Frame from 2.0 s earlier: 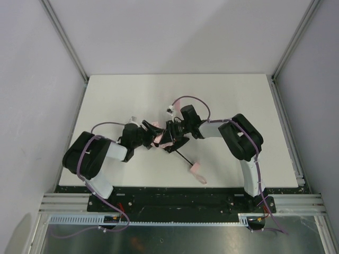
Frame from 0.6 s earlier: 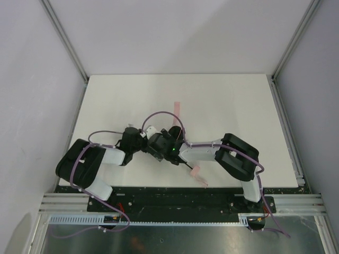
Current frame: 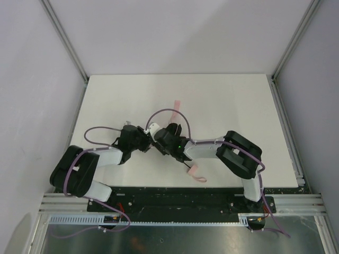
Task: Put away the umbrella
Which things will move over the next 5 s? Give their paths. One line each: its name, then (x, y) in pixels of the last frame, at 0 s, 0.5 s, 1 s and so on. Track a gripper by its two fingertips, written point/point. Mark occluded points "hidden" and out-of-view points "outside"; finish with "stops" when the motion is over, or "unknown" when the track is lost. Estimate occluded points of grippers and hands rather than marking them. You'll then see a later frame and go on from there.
robot's left gripper: (154, 143)/(158, 137) (142, 145)/(149, 134) (144, 124)/(147, 114) (160, 130)/(162, 123) (154, 136)/(158, 127) (155, 138)/(160, 127) (158, 139)/(164, 128) (156, 147)/(163, 134) (157, 146)/(164, 134) (162, 141)/(164, 138) (162, 144)/(164, 140)
robot's right gripper: (160, 146)/(163, 142) (162, 143)/(165, 140) (162, 143)/(166, 140) (163, 143)/(166, 140) (163, 144)/(166, 140) (163, 144)/(166, 140) (167, 143)/(171, 140) (166, 145)/(169, 141) (164, 145)/(167, 142) (164, 149)/(166, 148) (164, 147)/(174, 139)

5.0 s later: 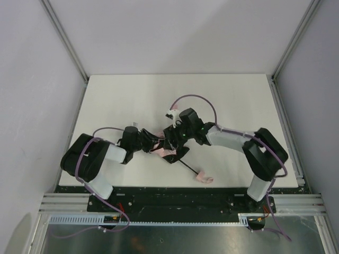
robot's left gripper: (161, 144)/(164, 140) (162, 147)/(164, 142) (161, 146)/(163, 141) (158, 145)/(161, 140) (153, 146)/(160, 134) (158, 145)/(165, 133) (160, 144)/(166, 134) (162, 143)/(165, 138) (161, 145)/(164, 141) (159, 147)/(162, 142) (157, 147)/(161, 139)
robot's right gripper: (164, 148)/(174, 140) (158, 153)/(166, 139) (161, 150)/(166, 142) (161, 148)/(164, 142) (160, 147)/(163, 142) (160, 146)/(164, 144) (160, 146)/(163, 145) (158, 150)/(162, 147) (157, 154)/(166, 144) (160, 152)/(165, 144) (160, 148)/(163, 144)

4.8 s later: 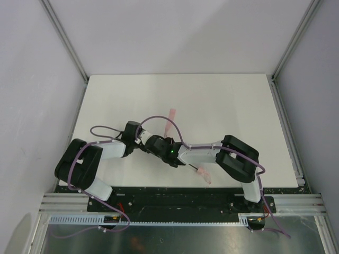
robot's right gripper: (161, 148)/(163, 145) (160, 147)/(163, 143) (161, 149)/(163, 147) (159, 151)/(165, 147) (156, 158)/(164, 144) (159, 147)/(161, 144) (160, 145)/(161, 143) (162, 146)/(164, 144) (164, 148)/(167, 145) (164, 155)/(172, 144) (164, 151)/(168, 146)

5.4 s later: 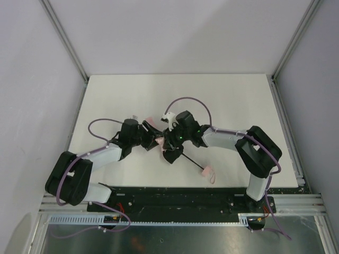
robot's left gripper: (159, 142)/(165, 135) (161, 141)/(168, 132) (166, 137)/(167, 135) (163, 139)/(166, 136) (159, 139)/(161, 136) (158, 139)/(160, 136) (157, 140)/(159, 136) (157, 140)/(166, 130) (160, 137)/(170, 129) (166, 129)/(169, 126) (164, 135)/(168, 131)
robot's right gripper: (164, 147)/(168, 143) (164, 145)/(167, 143) (164, 146)/(167, 144) (161, 152)/(170, 143) (160, 150)/(169, 139) (160, 149)/(170, 137) (162, 147)/(166, 142) (165, 144)/(168, 140) (162, 143)/(164, 141) (161, 142)/(162, 141) (157, 153)/(167, 141)

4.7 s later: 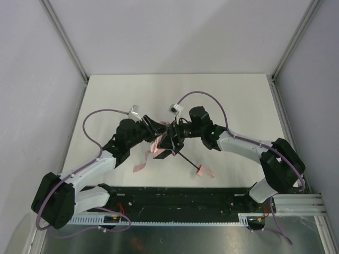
pink and black folding umbrella: (168, 146) (168, 148) (168, 148) (168, 143) (167, 141) (167, 140) (167, 140) (168, 142) (167, 142) (166, 142) (166, 137)
robot's left gripper: (165, 130)/(168, 127) (164, 138)/(167, 133) (162, 138)/(165, 133) (161, 128)/(169, 122) (165, 125)/(168, 122) (165, 130)/(168, 126) (159, 127)/(164, 120) (160, 120)/(162, 119) (159, 122)/(160, 121) (158, 123)/(160, 120) (155, 126)/(162, 119)
robot's right gripper: (157, 146)/(164, 139) (159, 152)/(168, 142) (160, 151)/(164, 145) (159, 142)/(161, 139) (159, 143)/(162, 141) (160, 146)/(163, 142) (157, 143)/(160, 139) (157, 148)/(158, 146) (156, 149)/(160, 143) (158, 144)/(163, 139) (159, 143)/(163, 138)

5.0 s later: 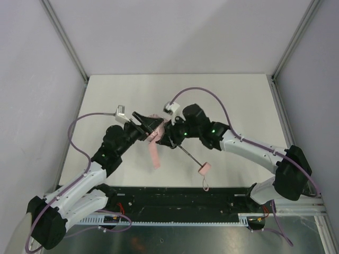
robot's left gripper: (156, 126)/(162, 119) (159, 119)/(161, 117) (159, 118)/(160, 118) (157, 119)/(159, 118) (156, 120)/(159, 117) (161, 120)/(163, 122) (161, 119)/(162, 120) (159, 120)/(160, 119) (158, 124)/(161, 122) (150, 130)/(154, 128) (155, 134)/(159, 131)
robot's right gripper: (160, 142)/(163, 138) (158, 146)/(159, 144) (155, 148)/(158, 144) (153, 148)/(160, 140) (155, 146)/(161, 139) (159, 150)/(160, 145) (156, 148)/(160, 141) (156, 143)/(160, 138) (161, 144)/(164, 139) (166, 144)/(169, 139) (165, 144)/(168, 139)

